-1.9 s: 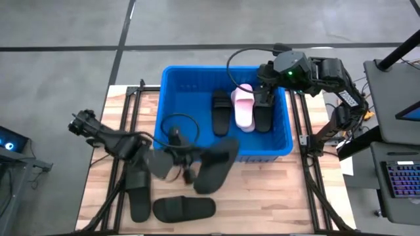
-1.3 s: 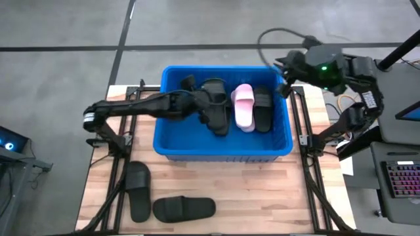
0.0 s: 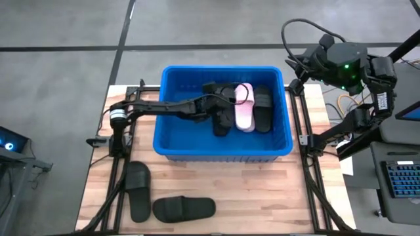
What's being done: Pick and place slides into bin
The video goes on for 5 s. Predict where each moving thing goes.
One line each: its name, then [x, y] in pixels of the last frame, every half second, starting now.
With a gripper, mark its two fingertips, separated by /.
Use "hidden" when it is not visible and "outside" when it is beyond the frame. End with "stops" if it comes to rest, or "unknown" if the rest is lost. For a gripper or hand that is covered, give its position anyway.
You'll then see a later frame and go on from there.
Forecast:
black slide sandal: [138, 191] [138, 191] [138, 191] [138, 191] [138, 191] [138, 191] [138, 191] [138, 191] [140, 190] [146, 187] [173, 179]
robot's left gripper: [221, 91]/[221, 91] [220, 97]/[220, 98] [217, 90]/[221, 102] [197, 105]/[203, 118] [156, 160]/[161, 171] [139, 180]/[145, 195] [139, 181]/[143, 195] [135, 175]/[140, 187] [135, 172]/[139, 182] [142, 181]/[142, 181] [169, 169]/[169, 169]

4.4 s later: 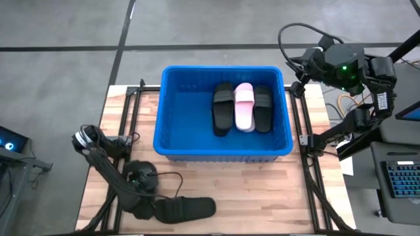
black slide sandal: [141, 189] [168, 181] [182, 161] [187, 132] [193, 109] [199, 105] [202, 106] [200, 107] [202, 108] [202, 109] [199, 111]
robot's left gripper: [141, 179]/[141, 180] [157, 178]/[157, 178] [189, 116]/[189, 116] [189, 92]/[189, 92] [188, 94]/[188, 94] [195, 91]/[195, 91] [196, 92]/[196, 92] [195, 92]/[195, 92] [199, 96]/[199, 96] [198, 92]/[198, 94] [201, 91]/[203, 99]

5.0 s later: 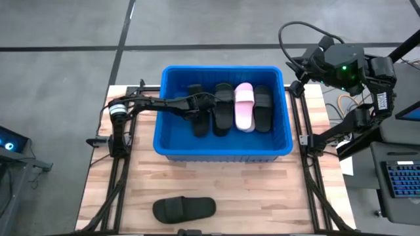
black slide sandal: [184, 209] [184, 209] [184, 209] [184, 209] [184, 209] [184, 210] [185, 211] [186, 212] [198, 169] [205, 132] [202, 118]
robot's left gripper: [201, 91]/[203, 99] [201, 92]/[202, 105] [195, 101]/[202, 114] [196, 156]/[205, 162] [181, 195]/[196, 198] [171, 203]/[186, 205] [164, 203]/[178, 205] [172, 201]/[173, 201] [211, 171]/[211, 171] [196, 83]/[196, 83] [193, 80]/[193, 80]

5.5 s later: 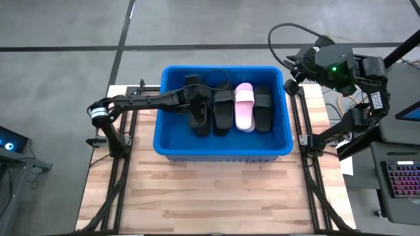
robot's left gripper: [201, 85]/[201, 85] [205, 89]/[205, 89] [208, 90]/[209, 96] [209, 93]/[209, 106] [219, 91]/[220, 101] [208, 108]/[208, 109] [182, 119]/[182, 119] [159, 121]/[159, 121] [152, 124]/[152, 124] stops
robot's right gripper: [284, 60]/[286, 58] [284, 60]/[286, 58] [284, 60]/[286, 58] [285, 60]/[286, 58] [284, 61]/[286, 58] [286, 64]/[288, 62] [275, 69]/[276, 67] [259, 67]/[261, 65] [235, 82]/[236, 80] [217, 115]/[218, 112] [247, 117]/[248, 115]

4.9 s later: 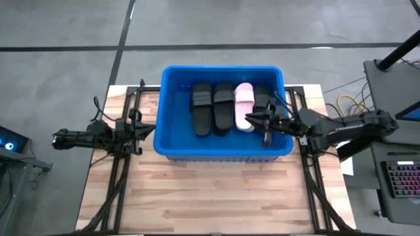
robot's left gripper: [154, 126]/[154, 126] [155, 122]/[155, 122] [154, 122]/[154, 122] [155, 125]/[155, 125] [160, 133]/[160, 133] stops
robot's right gripper: [245, 116]/[245, 114] [260, 114]/[260, 112] [272, 120]/[272, 120] [271, 124]/[271, 124] [270, 126]/[270, 126] [269, 127]/[269, 127] [272, 125]/[272, 124] stops

